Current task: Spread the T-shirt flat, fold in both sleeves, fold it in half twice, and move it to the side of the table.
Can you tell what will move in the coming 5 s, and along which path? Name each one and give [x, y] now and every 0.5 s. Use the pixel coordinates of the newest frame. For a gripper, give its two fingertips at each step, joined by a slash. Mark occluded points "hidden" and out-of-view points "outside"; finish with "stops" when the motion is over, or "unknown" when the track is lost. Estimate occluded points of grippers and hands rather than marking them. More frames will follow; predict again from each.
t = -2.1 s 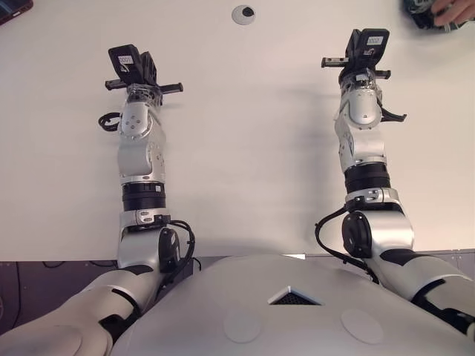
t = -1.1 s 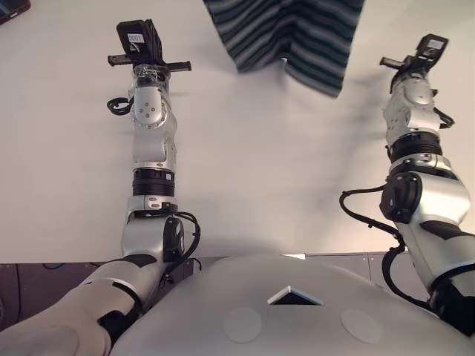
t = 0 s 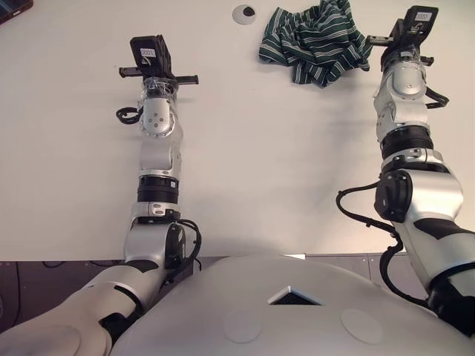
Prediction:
green striped T-shirt: [317, 44] [317, 44] [314, 54] [301, 95] [300, 109] [300, 123] [302, 131] [311, 117] [321, 102] [315, 111] [312, 108]
left gripper: [157, 37]/[161, 36] [172, 44]/[177, 44] [176, 50]/[180, 49] [172, 50]/[176, 49] [173, 51]/[177, 50] [174, 52]/[178, 52] [184, 55]/[188, 56] [230, 64]/[234, 73] [276, 72]/[281, 90] [292, 106]/[295, 116] [291, 96]/[292, 101]
right gripper: [399, 20]/[403, 21] [355, 24]/[361, 22] [326, 48]/[339, 42] [318, 109]/[319, 105] [307, 94]/[307, 90] [295, 79]/[295, 75] [292, 64]/[292, 60] [323, 49]/[322, 44] [353, 33]/[352, 29] [344, 48]/[344, 44] [340, 41]/[340, 36]

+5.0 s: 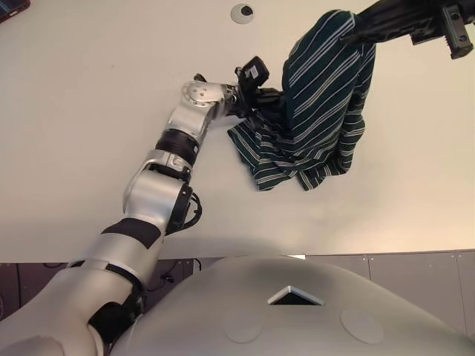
green striped T-shirt: [312, 108] [269, 58] [249, 27] [252, 48] [258, 102] [262, 136] [263, 143] [258, 111] [257, 110] [255, 117] [255, 119]
left gripper: [291, 96]/[292, 101] [178, 25]/[177, 29] outside outside outside [225, 190]/[225, 193] [219, 149]/[219, 152] [178, 58]/[178, 62] [182, 125]/[182, 129] [161, 115]/[162, 119] [156, 131]/[155, 136]
right gripper: [340, 41]/[340, 36] outside outside outside outside [326, 174]/[325, 171] [289, 124]/[289, 121] [278, 82]/[280, 79] [255, 141]/[256, 137] [244, 147]/[244, 144] [266, 71]/[268, 67]

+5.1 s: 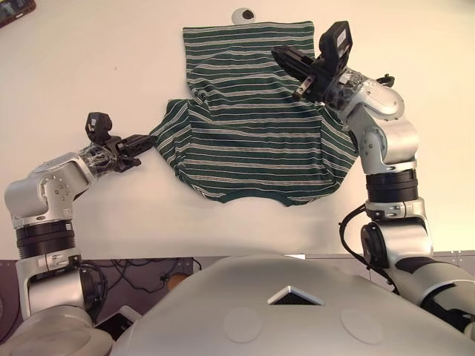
green striped T-shirt: [255, 119] [255, 119] [255, 119] [256, 118] [259, 118] [260, 117] [262, 117] [264, 116] [261, 116] [257, 116] [257, 116]
left gripper: [156, 137]/[155, 142] [150, 135]/[149, 139] [153, 136]/[154, 140] [174, 128]/[175, 132] [205, 141]/[208, 147] [220, 148]/[226, 155] [217, 134]/[222, 140] [220, 138]/[223, 143] [215, 142]/[219, 147] [182, 140]/[193, 155] [189, 156]/[194, 180]
right gripper: [272, 53]/[275, 48] [271, 54]/[273, 50] [269, 58]/[272, 54] [274, 60]/[276, 56] [311, 89]/[318, 82] [352, 135]/[360, 126] [361, 146]/[363, 140] [366, 134]/[367, 131] [333, 137]/[334, 133] [311, 146]/[313, 131] [328, 171]/[323, 149]

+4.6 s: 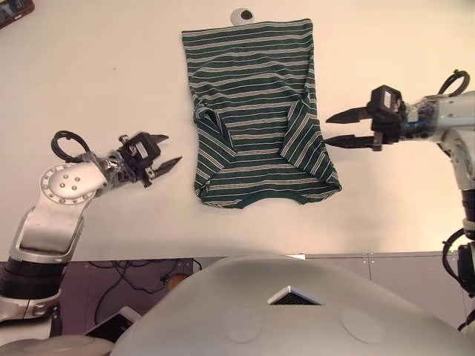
green striped T-shirt: [257, 116] [257, 116] [257, 119] [247, 110] [237, 101] [231, 95] [232, 93] [255, 109] [255, 119] [255, 130] [247, 128]
left gripper: [168, 137]/[182, 157] [194, 160]/[197, 186] [212, 174]/[212, 179] [196, 126]/[196, 132] [179, 78]/[180, 84] [161, 71]/[161, 76] [213, 90]/[214, 95] [186, 150]/[187, 153] [197, 139]/[197, 142] [207, 128]/[206, 131] [205, 143]/[204, 147]
right gripper: [324, 142]/[326, 121] [330, 178]/[323, 156] [312, 176]/[311, 172] [298, 125]/[298, 120] [285, 74]/[285, 68] [291, 57]/[292, 53] [264, 80]/[265, 76] [288, 138]/[287, 133] [283, 127]/[282, 123] [278, 116]/[276, 112] [276, 137]/[274, 133]

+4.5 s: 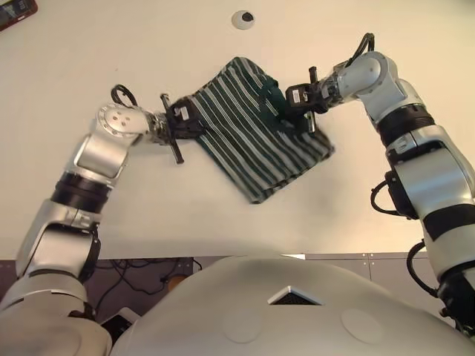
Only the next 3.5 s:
green striped T-shirt: [255, 130] [247, 128] [239, 127] [231, 125] [237, 123] [274, 115] [332, 103] [391, 92]
left gripper: [207, 128]/[206, 131] [205, 143]/[204, 147] [203, 159]/[202, 162] [200, 174]/[200, 178] [207, 129]/[208, 133] [199, 101]/[201, 105] [180, 85]/[186, 89] [161, 69]/[170, 73]
right gripper: [278, 116]/[276, 112] [276, 137]/[274, 133] [274, 158]/[273, 154] [272, 179]/[271, 174] [279, 141]/[279, 136] [306, 117]/[307, 113] [346, 103]/[348, 99] [386, 89]/[389, 85]

